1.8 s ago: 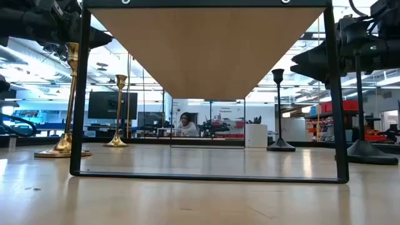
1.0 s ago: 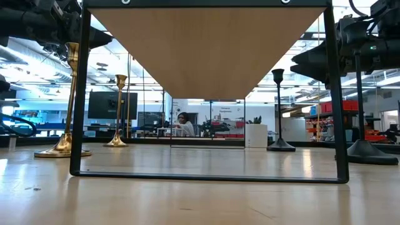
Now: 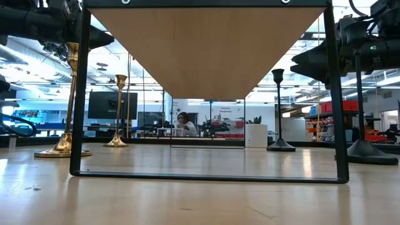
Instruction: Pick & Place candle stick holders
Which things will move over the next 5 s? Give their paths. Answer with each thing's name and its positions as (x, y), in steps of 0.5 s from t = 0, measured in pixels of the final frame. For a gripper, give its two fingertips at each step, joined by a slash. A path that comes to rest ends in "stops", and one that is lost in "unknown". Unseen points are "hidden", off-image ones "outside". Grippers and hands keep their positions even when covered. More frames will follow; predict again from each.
robot's left gripper: (114, 39)/(114, 39) (113, 44)/(113, 44) (110, 81)/(111, 80) (110, 90)/(120, 90) (118, 95)/(129, 95) (121, 100)/(130, 101) (125, 99)/(127, 99) (127, 97)/(128, 97) (144, 68)/(145, 68) (165, 16)/(166, 15) (187, 35)/(187, 34)

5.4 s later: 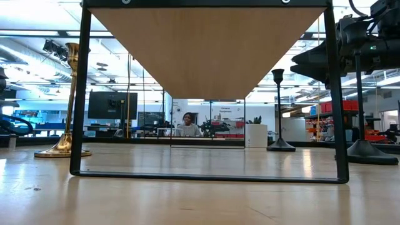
robot's left gripper: (189, 40)/(190, 40) (193, 42)/(193, 41) (193, 43)/(193, 41) (192, 43)/(194, 37) (169, 34)/(170, 26) (125, 39)/(119, 28) (87, 57)/(76, 46) (74, 71)/(59, 58) (74, 92)/(59, 81) (79, 98)/(64, 87) (90, 87)/(76, 76)

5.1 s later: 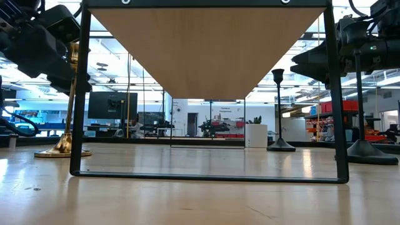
gold candlestick holder: (70, 101) (70, 101) (70, 101) (75, 89) (79, 80) hidden hidden hidden hidden hidden hidden
robot's left gripper: (90, 90)/(75, 79) (90, 100)/(76, 91) (87, 99)/(80, 95) (86, 96)/(85, 96) (100, 53)/(100, 52) outside (169, 7)/(169, 6) (188, 27)/(188, 26) (188, 26)/(188, 25) (189, 32)/(189, 29) (189, 32)/(188, 23)

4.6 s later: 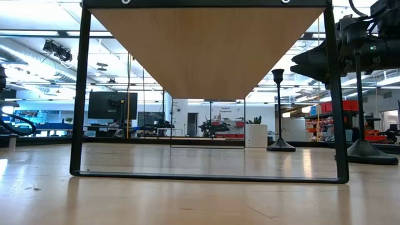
robot's left gripper: (189, 32)/(189, 29) (189, 33)/(188, 23) (168, 35)/(164, 24) (122, 44)/(119, 37) (111, 57)/(108, 51) (114, 86)/(113, 83) (116, 90)/(116, 87) stops
robot's right gripper: (292, 62)/(292, 70) (292, 62)/(292, 70) (292, 62)/(292, 70) (292, 62)/(292, 70) (292, 62)/(292, 70) (292, 53)/(292, 62) (291, 63)/(294, 70) (293, 88)/(298, 92) (286, 93)/(293, 97) (272, 96)/(279, 99) (272, 105)/(277, 107)

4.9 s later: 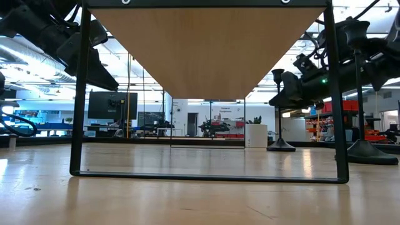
black candlestick holder: (279, 111) (278, 106) (273, 78) hidden hidden hidden hidden hidden hidden hidden hidden
robot's right gripper: (272, 104)/(278, 106) (274, 106)/(275, 106) (269, 86)/(269, 86) (252, 30)/(252, 30) (231, 38)/(231, 38) (226, 48)/(226, 48) (225, 48)/(226, 49) (226, 48)/(229, 50) (229, 41)/(237, 47) (257, 28)/(260, 36) (308, 12)/(296, 29)

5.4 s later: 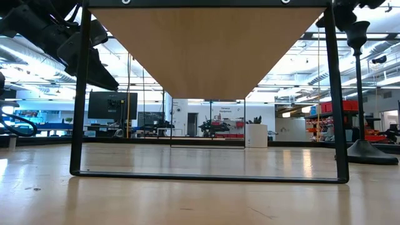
black candlestick holder: (361, 94) (361, 94) (361, 94) (361, 94) (361, 94) (361, 94) (361, 94) (360, 94) (359, 94) (335, 64) (311, 34)
robot's right gripper: (332, 8)/(317, 28) (343, 26)/(328, 42) (359, 12)/(338, 35) (364, 33)/(343, 54) (372, 49)/(348, 71) (360, 56)/(342, 78) (351, 61)/(337, 82) (349, 72)/(337, 87) (344, 82)/(342, 85) (340, 83)/(339, 83) (316, 39)/(316, 39)

